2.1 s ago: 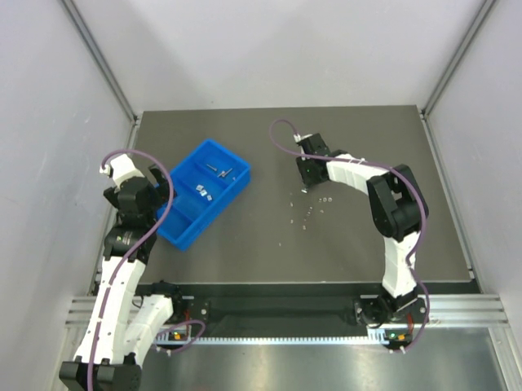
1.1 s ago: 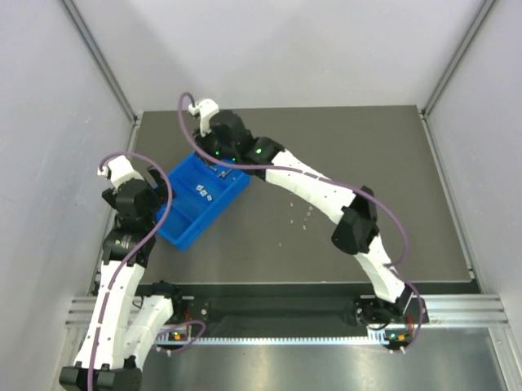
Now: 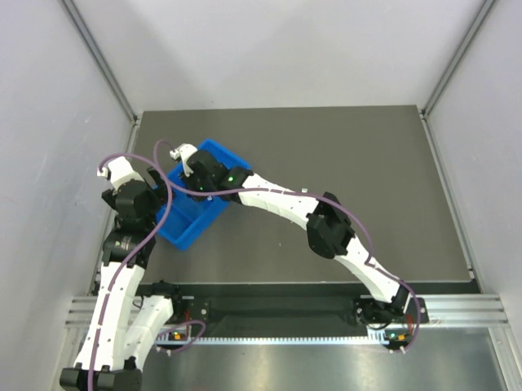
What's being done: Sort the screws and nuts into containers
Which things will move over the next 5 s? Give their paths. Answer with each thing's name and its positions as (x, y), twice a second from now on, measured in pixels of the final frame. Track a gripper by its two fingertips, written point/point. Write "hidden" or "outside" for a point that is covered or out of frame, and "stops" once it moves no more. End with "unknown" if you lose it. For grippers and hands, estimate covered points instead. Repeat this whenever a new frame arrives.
blue compartment tray: (197, 193) (197, 193) (197, 193) (197, 193) (197, 193) (205, 194) (230, 201) (237, 214) (234, 213) (225, 209) (204, 199)
small hex nut: hidden hidden (304, 227) (304, 227) (304, 227) (304, 227) (307, 235) (332, 289) (337, 288) stops
robot's left gripper: (134, 198)/(162, 182) (132, 198)/(161, 182) (132, 198)/(160, 182) (130, 209)/(156, 190) (139, 216)/(164, 198) (156, 230)/(176, 216) (191, 230)/(195, 228) (184, 239)/(187, 238) (183, 240)/(186, 238) (179, 243)/(182, 241) (170, 243)/(172, 240)
robot's right gripper: (189, 195)/(191, 192) (193, 196)/(196, 194) (202, 180)/(205, 177) (211, 169)/(214, 166) (210, 173)/(212, 170) (215, 173)/(217, 171) (226, 174)/(228, 171) (239, 176)/(242, 174) (238, 192)/(240, 190) (237, 191)/(254, 178) (299, 171)/(317, 168)

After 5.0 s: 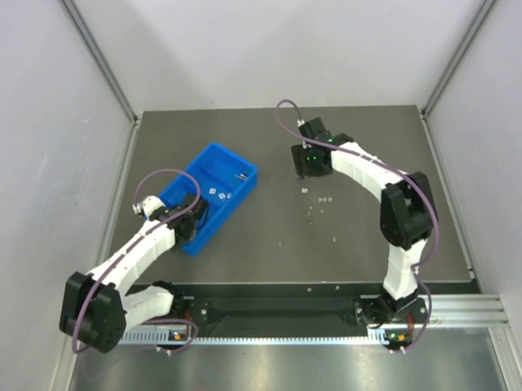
square nut: (304, 191) (304, 191) (304, 191) (304, 191) hidden (220, 176) hidden hidden (217, 200) stops
robot's left gripper: (170, 241)/(173, 239) (168, 236)/(180, 222) (164, 235)/(178, 219) (161, 234)/(176, 217) (156, 221)/(174, 205) (150, 217)/(171, 202) (149, 217)/(170, 202) (159, 206)/(179, 193) (180, 196)/(200, 189) stops
robot's right gripper: (300, 177)/(316, 175) (301, 193)/(316, 191) (301, 193)/(312, 191) (303, 189)/(307, 189) (241, 144)/(245, 143) (217, 176)/(221, 175) (207, 186)/(218, 179) (256, 144)/(277, 140) (324, 198)/(344, 199) (327, 197)/(337, 197) (329, 198)/(336, 198)

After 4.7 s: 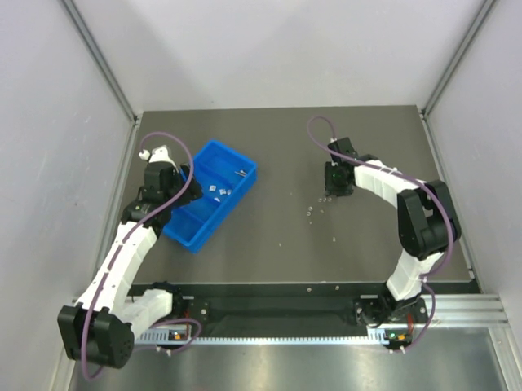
small hex nut: (329, 200) (329, 200) (329, 200) (329, 200) hidden hidden (197, 217) stops
robot's left gripper: (180, 194)/(200, 187) (180, 195)/(200, 187) (179, 195)/(199, 187) (177, 195)/(198, 186) (147, 214)/(166, 197) (132, 215)/(153, 197) (135, 216)/(157, 199) (150, 210)/(172, 197) (152, 211)/(174, 198) stops
robot's right gripper: (329, 194)/(337, 195) (330, 200)/(336, 199) (330, 198)/(335, 198) (329, 198)/(332, 198) (235, 156)/(237, 155) (200, 198)/(202, 197) (201, 194)/(218, 182) (324, 182)/(341, 182) (324, 197)/(336, 197) (320, 196)/(335, 195) (317, 191)/(337, 191)

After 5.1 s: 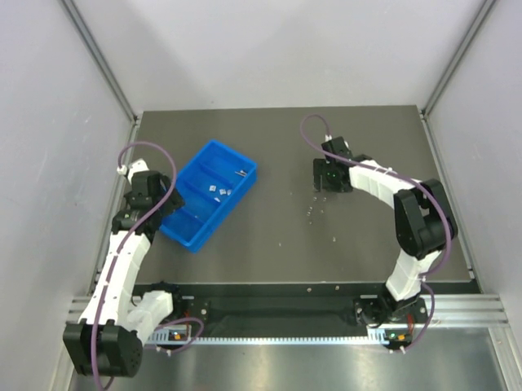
small hex nut: (325, 200) (325, 200) (325, 200) (325, 200) hidden hidden hidden (195, 214) hidden hidden hidden
robot's left gripper: (156, 211)/(177, 199) (156, 210)/(178, 198) (156, 209)/(177, 197) (156, 210)/(177, 198) (152, 213)/(173, 199) (131, 222)/(151, 203) (129, 225)/(149, 206) (142, 216)/(163, 202) (191, 198)/(211, 193) (219, 191)/(241, 188) (203, 190)/(227, 183)
robot's right gripper: (318, 190)/(338, 190) (323, 194)/(336, 195) (324, 198)/(334, 198) (326, 199)/(328, 198) (311, 187)/(313, 186) (211, 175)/(213, 174) (192, 200)/(197, 195) (220, 178)/(240, 168) (319, 193)/(339, 192) (309, 197)/(324, 196) (312, 199)/(320, 198)

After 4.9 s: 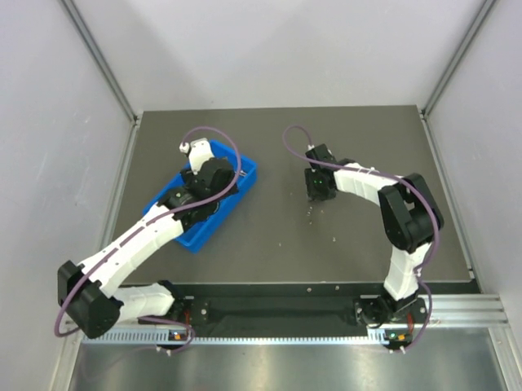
small hex nut: (315, 198) hidden hidden hidden (270, 208) (278, 240) (283, 247) hidden hidden hidden hidden
robot's left gripper: (205, 187)/(229, 180) (197, 196)/(221, 189) (194, 201)/(217, 192) (190, 202)/(214, 193) (150, 221)/(169, 201) (136, 237)/(153, 214) (183, 213)/(200, 205) (269, 244)/(285, 249) (279, 246)/(293, 251) (281, 243)/(293, 245) (277, 245)/(287, 246)
robot's right gripper: (311, 199)/(321, 199) (314, 196)/(319, 196) (310, 199)/(315, 198) (312, 199)/(313, 199) (261, 178)/(262, 178) (204, 198)/(205, 197) (272, 173)/(296, 168) (346, 195)/(375, 199) stops

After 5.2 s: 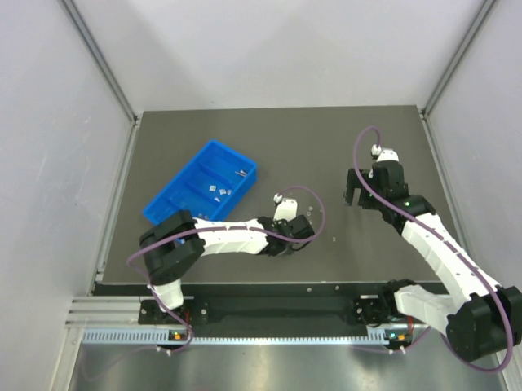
robot's left gripper: (278, 246)/(285, 247) (276, 249)/(285, 250) (277, 251)/(284, 252) (278, 250)/(284, 251) (279, 249)/(283, 249) (249, 221)/(252, 220) (191, 201)/(194, 200) (193, 202)/(210, 195) (288, 196)/(303, 199) (309, 202)/(319, 206) (308, 205)/(315, 208)
robot's right gripper: (347, 194)/(376, 197) (346, 194)/(375, 196) (345, 197)/(374, 199) (344, 197)/(373, 199) (343, 198)/(372, 200) (342, 202)/(370, 203) (328, 211)/(354, 211) (333, 200)/(361, 201) (367, 194)/(395, 204) stops

